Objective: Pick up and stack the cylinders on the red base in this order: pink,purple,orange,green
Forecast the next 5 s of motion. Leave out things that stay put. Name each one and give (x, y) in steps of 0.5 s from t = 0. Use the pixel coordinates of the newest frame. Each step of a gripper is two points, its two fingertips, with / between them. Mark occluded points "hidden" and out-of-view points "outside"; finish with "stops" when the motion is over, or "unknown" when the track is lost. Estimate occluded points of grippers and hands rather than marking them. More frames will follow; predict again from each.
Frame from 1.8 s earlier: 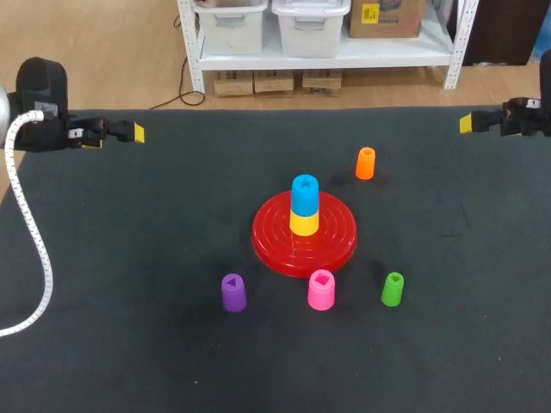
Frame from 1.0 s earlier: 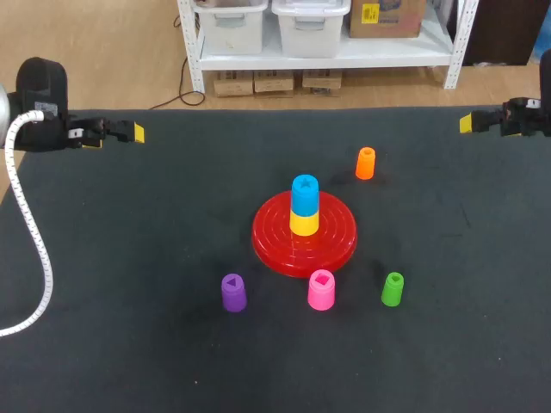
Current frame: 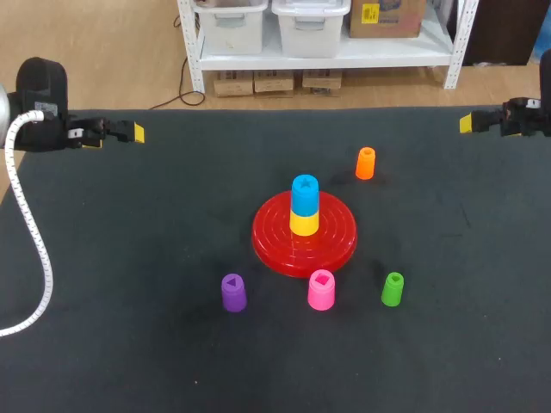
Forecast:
robot's left gripper: (101, 142)/(140, 138) (101, 142)/(140, 138) (101, 142)/(140, 138) (138, 137)/(170, 151) (137, 132)/(150, 162) (154, 119)/(156, 147) (158, 125)/(160, 154) (156, 124)/(155, 154) (154, 117)/(150, 146) stops
robot's right gripper: (463, 127)/(501, 130) (463, 127)/(501, 130) (463, 127)/(501, 130) (463, 127)/(501, 130) (463, 127)/(501, 130) (463, 127)/(501, 130) (463, 127)/(501, 130) (463, 127)/(501, 130) (463, 127)/(501, 130) (463, 127)/(501, 130) (408, 135)/(445, 121)

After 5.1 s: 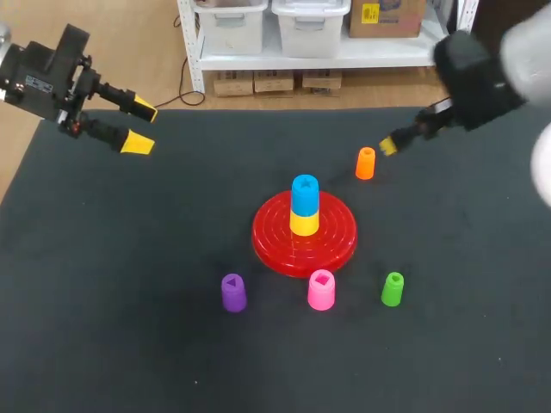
pink cylinder: (321, 290) (321, 290) (321, 290) (321, 290) (321, 290) (321, 290) (320, 281) (317, 237) (314, 193) (310, 159) (307, 165)
robot's right gripper: (388, 148)/(424, 130) (322, 242)/(349, 201) (320, 286)/(341, 240) (320, 301)/(342, 256) (319, 302)/(342, 258) (322, 294)/(333, 272) (317, 290)/(329, 268) (318, 286)/(328, 269) (314, 197)/(326, 179) (301, 154)/(314, 139) (300, 160)/(311, 146)

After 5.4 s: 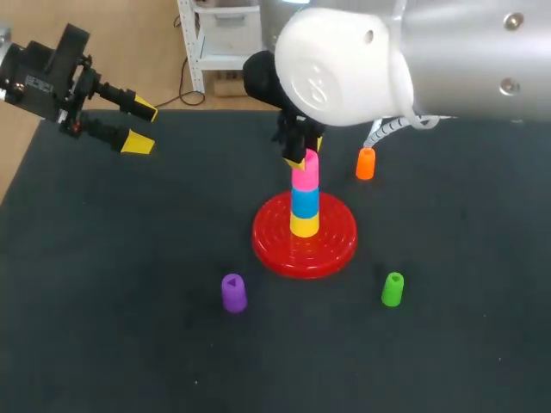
robot's right gripper: (300, 166)/(312, 151) (302, 173)/(313, 159) (303, 178)/(315, 163) (291, 181)/(309, 158) (268, 158)/(300, 114) (259, 212)/(288, 162) (244, 264)/(268, 213) (226, 303)/(246, 253) (228, 309)/(249, 261) (224, 308)/(245, 261) (227, 301)/(241, 271)

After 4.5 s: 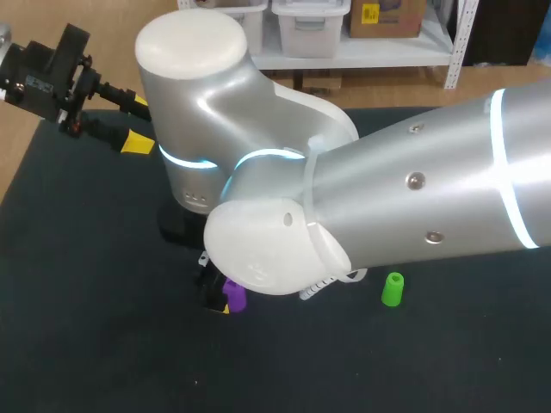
purple cylinder: (233, 293) (233, 293) (234, 285) (248, 218) (280, 146) (292, 138) (295, 138) (307, 143) (307, 147) (304, 150) (306, 153)
robot's right gripper: (224, 308)/(245, 261) (227, 301)/(241, 271) (229, 291)/(237, 275) (237, 219)/(247, 204) (283, 137)/(296, 124) (289, 129)/(302, 116) (293, 131)/(307, 119) (311, 141)/(324, 129) (304, 142)/(318, 130) (301, 147)/(314, 135) (301, 146)/(315, 135)

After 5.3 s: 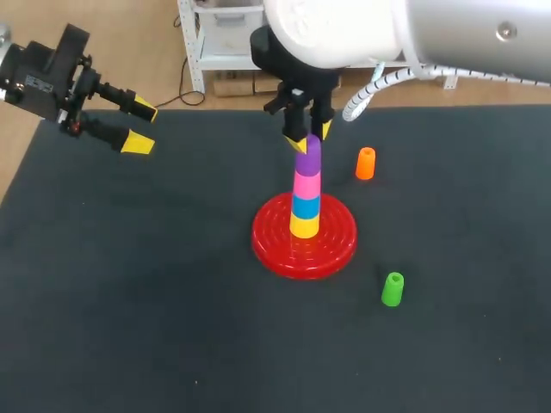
robot's right gripper: (304, 149)/(318, 139) (293, 127)/(317, 112) (356, 76)/(402, 54) (374, 113)/(412, 93) (363, 145)/(400, 126) (354, 151)/(393, 133) (355, 152)/(394, 134) (351, 160)/(390, 143) (356, 161)/(388, 149) (361, 161)/(381, 153) (365, 163)/(380, 157)

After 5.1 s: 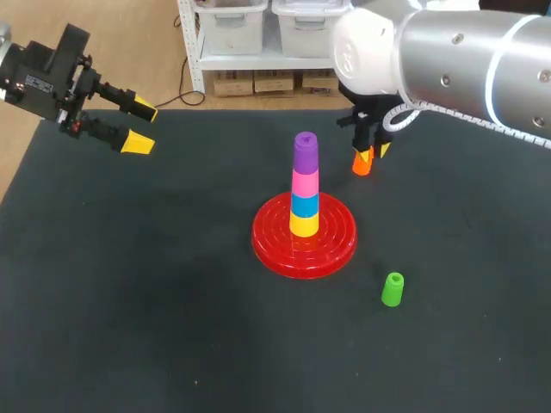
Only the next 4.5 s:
orange cylinder: (363, 160) (365, 158) (365, 158) (365, 158) (365, 158) (365, 157) (367, 151) (369, 145) (360, 121) (333, 67)
robot's right gripper: (367, 159)/(378, 155) (372, 108)/(372, 108) (368, 132)/(380, 128) (353, 153)/(392, 139) (353, 158)/(392, 144) (356, 159)/(383, 149) (357, 157)/(380, 148) (365, 152)/(378, 147) (361, 111)/(374, 105) (332, 59)/(343, 52)

